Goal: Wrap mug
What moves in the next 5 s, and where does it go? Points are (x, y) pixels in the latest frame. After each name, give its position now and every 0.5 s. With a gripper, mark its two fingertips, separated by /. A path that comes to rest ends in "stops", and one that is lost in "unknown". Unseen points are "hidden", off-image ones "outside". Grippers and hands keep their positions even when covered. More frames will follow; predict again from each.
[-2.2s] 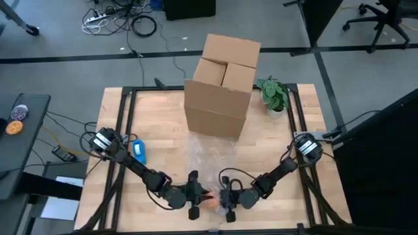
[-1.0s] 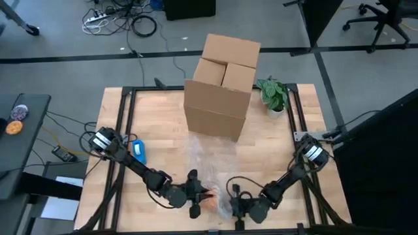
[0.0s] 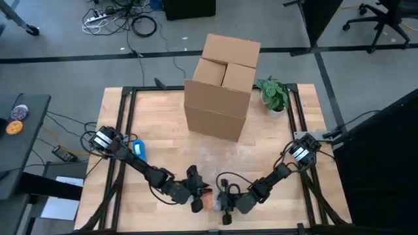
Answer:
orange mug: (208, 200) (208, 198) (208, 195) (206, 189) (205, 184) (208, 186) (206, 189) (205, 190) stops
left gripper: (210, 185)/(213, 190) (211, 181)/(212, 188) (210, 176)/(210, 187) (207, 174)/(207, 185) (208, 170)/(209, 180) (208, 168)/(210, 176) (206, 170)/(207, 178) (205, 171)/(205, 179) stops
right gripper: (217, 197)/(218, 205) (217, 195)/(217, 203) (216, 192)/(217, 201) (215, 190)/(214, 199) (213, 188)/(212, 196) (209, 190)/(207, 197) (212, 186)/(211, 195) stops

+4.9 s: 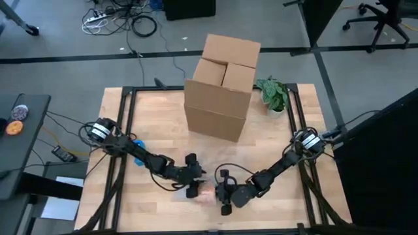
orange mug: (206, 193) (205, 194) (205, 194) (205, 195) (205, 196) (206, 200) (208, 206) (210, 209) (209, 204) (209, 200) (209, 194)
clear bubble wrap sheet: (212, 176) (212, 176) (213, 176) (212, 176) (212, 177) (213, 181) (214, 187) (215, 191) (214, 189) (213, 187) (215, 184)
left gripper: (207, 172)/(206, 181) (207, 173)/(205, 181) (208, 170)/(207, 179) (207, 170)/(207, 179) (207, 170)/(206, 179) (210, 165)/(211, 173) (215, 158)/(216, 166) (217, 153)/(218, 161) (208, 157)/(207, 165) (199, 160)/(198, 167) (199, 160)/(198, 169)
right gripper: (215, 185)/(215, 197) (211, 184)/(211, 195) (214, 185)/(215, 196) (212, 185)/(215, 195) (210, 185)/(214, 194) (209, 190)/(215, 197) (208, 195)/(217, 202) (207, 198)/(218, 205) (210, 192)/(219, 200) (214, 187)/(219, 196) (219, 183)/(218, 192)

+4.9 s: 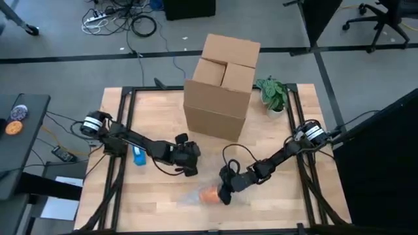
orange mug: (210, 195) (207, 189) (207, 187) (207, 185) (207, 185) (207, 185) (206, 187) (205, 187) (209, 205) (214, 209) (219, 201)
clear bubble wrap sheet: (215, 184) (216, 181) (217, 181) (219, 181) (219, 182) (219, 183) (214, 185) (212, 186) (215, 205) (216, 210) (221, 201)
left gripper: (199, 159)/(197, 166) (201, 167)/(202, 177) (205, 175)/(206, 184) (207, 181)/(209, 190) (206, 181)/(207, 190) (205, 181)/(205, 191) (184, 173)/(185, 183) (181, 177)/(184, 185) (202, 176)/(203, 185) (217, 180)/(216, 189) (220, 167)/(220, 175)
right gripper: (219, 183)/(219, 193) (218, 180)/(217, 187) (219, 178)/(217, 186) (219, 176)/(217, 185) (217, 176)/(217, 185) (216, 176)/(216, 185) (216, 176)/(217, 185) (213, 177)/(214, 186) (212, 194)/(217, 200) (215, 198)/(221, 204) (218, 191)/(224, 196)

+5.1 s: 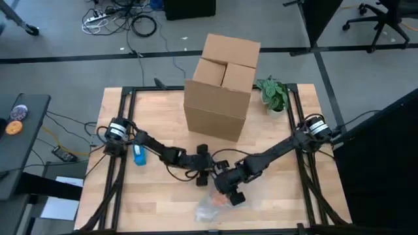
clear bubble wrap sheet: (222, 198) (226, 194) (228, 191) (228, 192) (228, 193) stops
left gripper: (221, 164)/(220, 172) (218, 154)/(217, 161) (208, 152)/(206, 160) (196, 167)/(196, 176) (201, 189)/(205, 198) (205, 198)/(210, 208) (209, 199)/(213, 208) (213, 201)/(216, 208) (215, 201)/(218, 207) stops

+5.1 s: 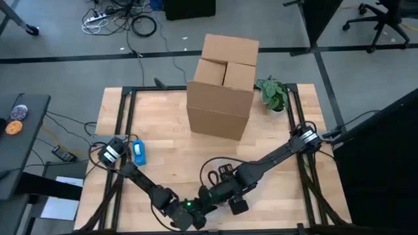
orange mug: (221, 195) (221, 195) (223, 194) (224, 193) (226, 191) (229, 188) (231, 186) (232, 186) (233, 184) stops
clear bubble wrap sheet: (227, 195) (226, 193) (226, 191) (226, 190) (227, 188) (230, 185) (231, 184) (232, 184) (233, 183) stops
left gripper: (218, 202)/(217, 208) (220, 202)/(217, 209) (222, 205)/(219, 211) (224, 203)/(220, 210) (224, 202)/(221, 208) (226, 189)/(223, 196) (225, 181)/(222, 189) (215, 180)/(216, 188) (219, 190)/(222, 200) (226, 187)/(230, 198) (226, 187)/(231, 196)
right gripper: (216, 192)/(225, 200) (240, 185)/(246, 195) (253, 189)/(260, 197) (236, 183)/(240, 192) (225, 186)/(229, 197) (225, 185)/(231, 194) (225, 184)/(233, 193) (225, 185)/(232, 193) (225, 183)/(230, 192) (226, 179)/(231, 189) (249, 170)/(253, 181)

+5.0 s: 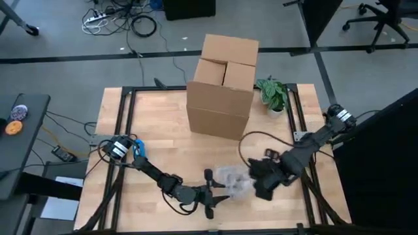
orange mug: (235, 181) (234, 179) (232, 176) (230, 173) (229, 171) (229, 170) (227, 168) (225, 167) stops
clear bubble wrap sheet: (235, 181) (234, 179) (231, 175) (228, 172) (228, 170) (228, 169) (227, 168) stops
left gripper: (226, 187)/(231, 196) (226, 183)/(231, 193) (225, 179)/(230, 188) (224, 174)/(229, 183) (225, 168)/(228, 178) (226, 163)/(227, 172) (225, 163)/(227, 172) (220, 163)/(220, 172) (209, 163)/(208, 174) (214, 162)/(213, 172) (217, 161)/(217, 171)
right gripper: (249, 170)/(253, 181) (256, 182)/(261, 193) (244, 177)/(249, 188) (233, 172)/(237, 183) (227, 169)/(231, 180) (225, 166)/(229, 178) (220, 164)/(224, 176) (217, 162)/(220, 172) (217, 161)/(220, 171) stops

